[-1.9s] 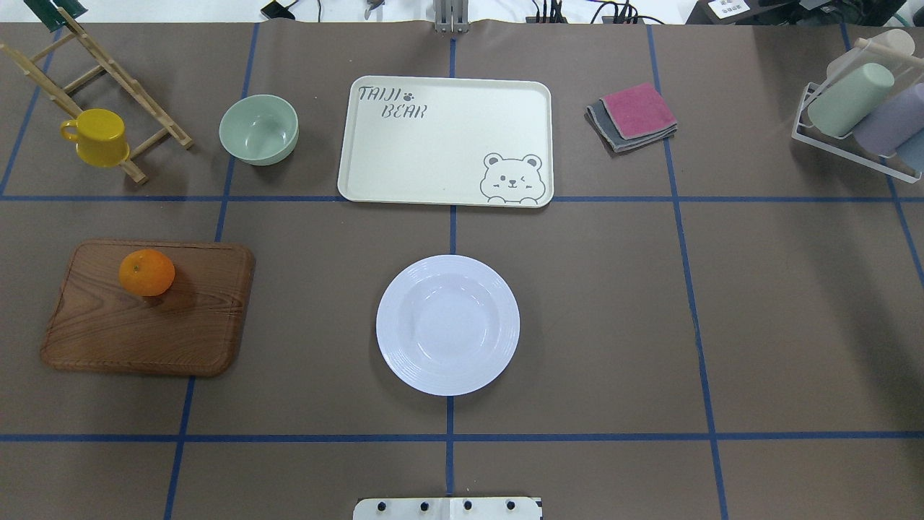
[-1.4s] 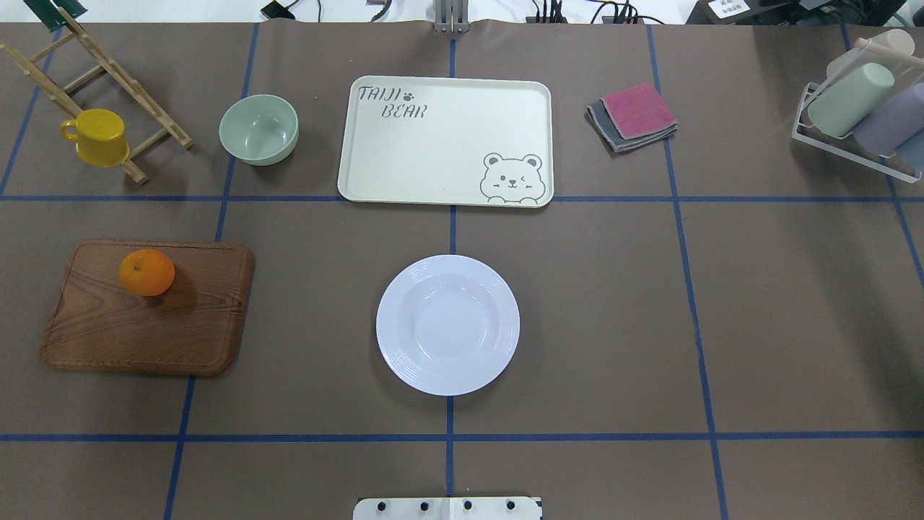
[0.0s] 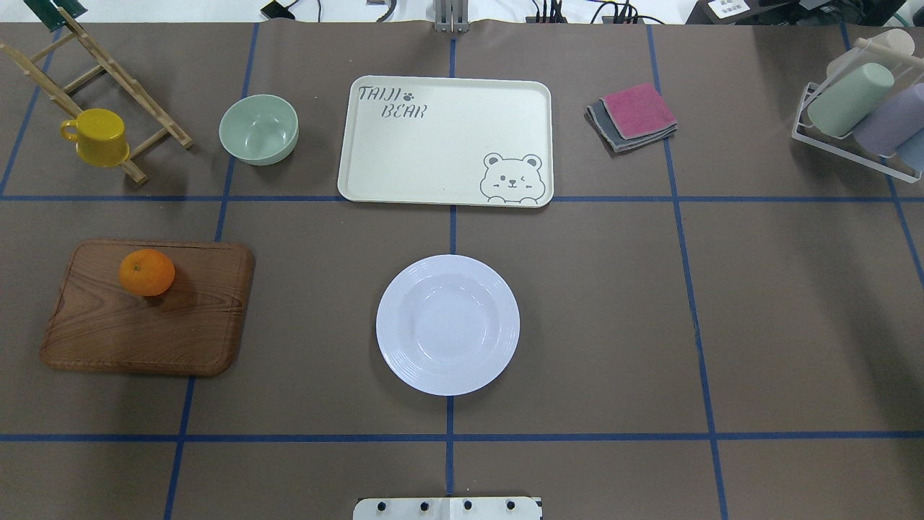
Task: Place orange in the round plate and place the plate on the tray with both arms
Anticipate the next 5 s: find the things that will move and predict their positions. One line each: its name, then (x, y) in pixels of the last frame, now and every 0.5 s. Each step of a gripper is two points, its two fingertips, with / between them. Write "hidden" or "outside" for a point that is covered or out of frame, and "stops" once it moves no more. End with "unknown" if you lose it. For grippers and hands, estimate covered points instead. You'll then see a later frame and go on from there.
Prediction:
orange: (147, 272) (147, 272) (147, 272) (147, 272) (147, 272) (147, 272) (147, 272) (151, 274) (155, 278) (182, 278) (272, 275)
robot's left gripper: outside outside outside/(47, 246) (74, 254)/(123, 273) (98, 249)/(147, 267) (113, 251)/(162, 267) (118, 258)/(166, 274) (119, 266)/(167, 282) (127, 271)/(167, 284) (154, 277)/(194, 285) (261, 282)/(306, 284)
robot's right gripper: outside outside outside (918, 217)/outside (907, 225)/outside (905, 226)/outside stops

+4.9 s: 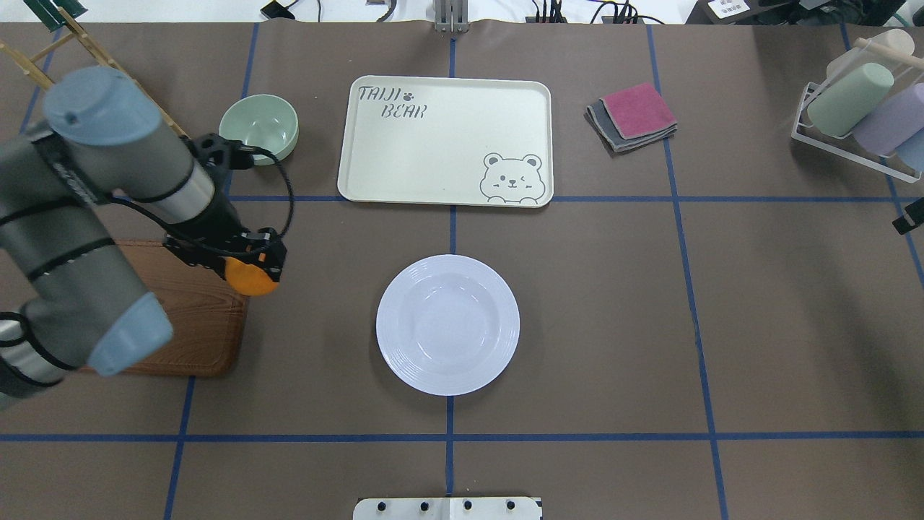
orange: (253, 272) (357, 288) (429, 304) (442, 314) stops
robot's left gripper: (233, 274)/(277, 277) (356, 298)/(402, 300) (412, 305)/(457, 310) (420, 317)/(464, 322) (420, 317)/(463, 323) (416, 320)/(471, 329) (394, 294)/(452, 303) (302, 263)/(360, 278) (204, 224)/(260, 246) (154, 203)/(210, 226) (150, 203)/(207, 225)
robot's right gripper: (899, 229)/outside (895, 226)/outside (891, 227)/outside (885, 231)/outside (880, 232)/outside (865, 229)/(910, 212) (797, 203)/(843, 193) (687, 194)/(731, 198) (563, 217)/(599, 239) (514, 257)/(540, 288) (513, 282)/(535, 317)

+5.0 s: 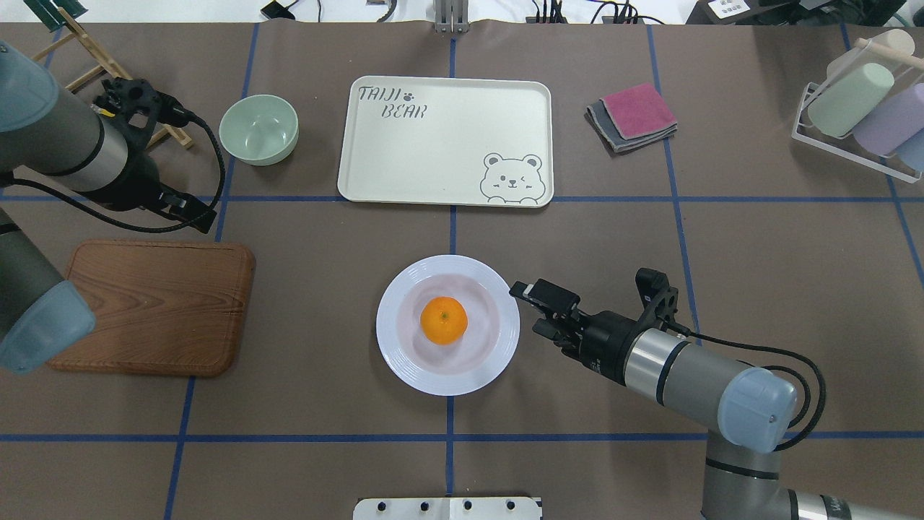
orange: (443, 321) (443, 321) (443, 321) (443, 321) (441, 319) (435, 316) (429, 313) (423, 296) (422, 248) (435, 170) (442, 119)
white round plate: (448, 325) (448, 325) (448, 325) (448, 325) (445, 324) (440, 320) (435, 317) (431, 311) (430, 270) (439, 192) (441, 133)
robot's right gripper: (512, 286)/(534, 320) (516, 296)/(535, 328) (531, 313)/(546, 340) (510, 305)/(530, 332) (491, 304)/(512, 331) (488, 305)/(506, 329) (487, 306)/(497, 321) (488, 311)/(489, 312) (489, 279)/(490, 281) (499, 203)/(499, 204) (484, 145)/(485, 147)

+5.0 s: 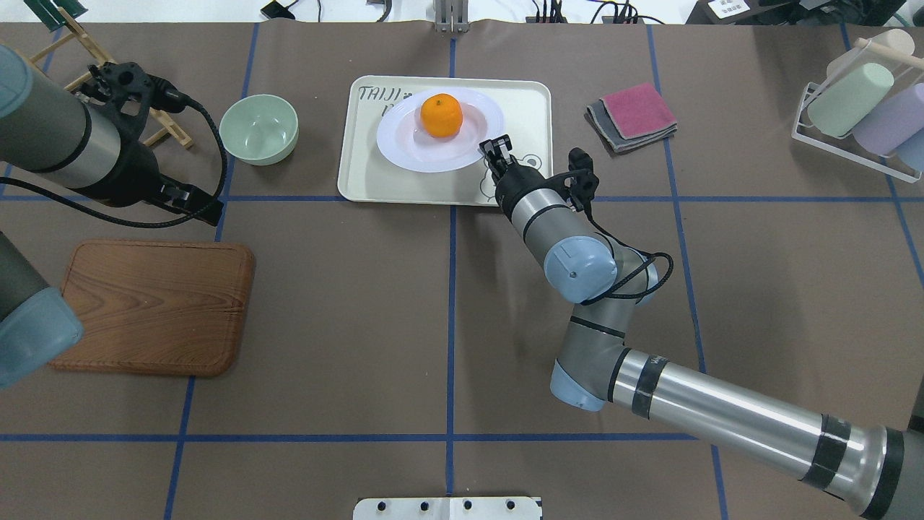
robot's left gripper: (157, 197)/(216, 218) (156, 197)/(216, 217) (152, 198)/(213, 218) (133, 202)/(194, 224) (92, 197)/(149, 231) (39, 179)/(88, 220) outside outside outside stops
robot's right gripper: (485, 145)/(485, 147) (485, 147)/(486, 150) (485, 148)/(492, 181) (500, 184)/(514, 224) (528, 213)/(563, 233) (669, 167)/(714, 167) (881, 205)/(923, 181) outside outside outside outside

